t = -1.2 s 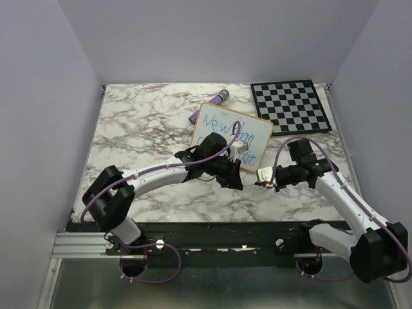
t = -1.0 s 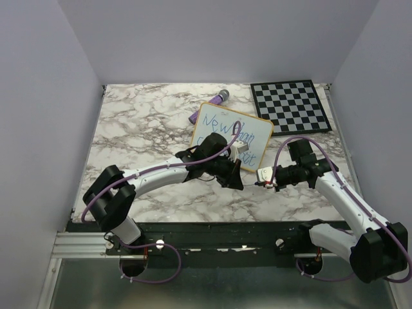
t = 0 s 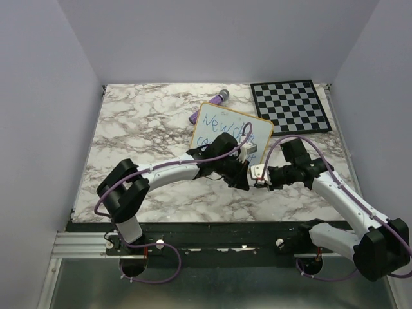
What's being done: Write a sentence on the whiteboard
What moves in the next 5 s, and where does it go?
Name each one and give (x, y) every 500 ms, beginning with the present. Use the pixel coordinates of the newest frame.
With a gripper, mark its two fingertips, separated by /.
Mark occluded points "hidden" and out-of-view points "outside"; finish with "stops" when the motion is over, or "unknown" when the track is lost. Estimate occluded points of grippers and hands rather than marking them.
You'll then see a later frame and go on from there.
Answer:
white whiteboard marker: (255, 186) (255, 188) hidden (218, 174) hidden hidden (152, 156) stops
blue marker cap: hidden hidden (254, 192) (227, 168) hidden hidden hidden (156, 145) stops
robot's left gripper: (248, 188)/(249, 188) (249, 194)/(250, 195) (245, 195)/(246, 196) (218, 175)/(219, 176) (156, 137)/(157, 137) (152, 147)/(153, 147) (150, 151)/(152, 151) (144, 152)/(154, 151) (137, 132)/(157, 130) (142, 142)/(163, 144) (143, 143)/(164, 146)
robot's right gripper: (256, 185)/(255, 184) (255, 192)/(255, 190) (251, 196)/(248, 177) (259, 175)/(264, 154) (259, 170)/(266, 151) (261, 167)/(269, 149) (263, 166)/(272, 149) (266, 163)/(276, 147) (273, 160)/(287, 146) (292, 136)/(315, 131) (300, 136)/(323, 135)

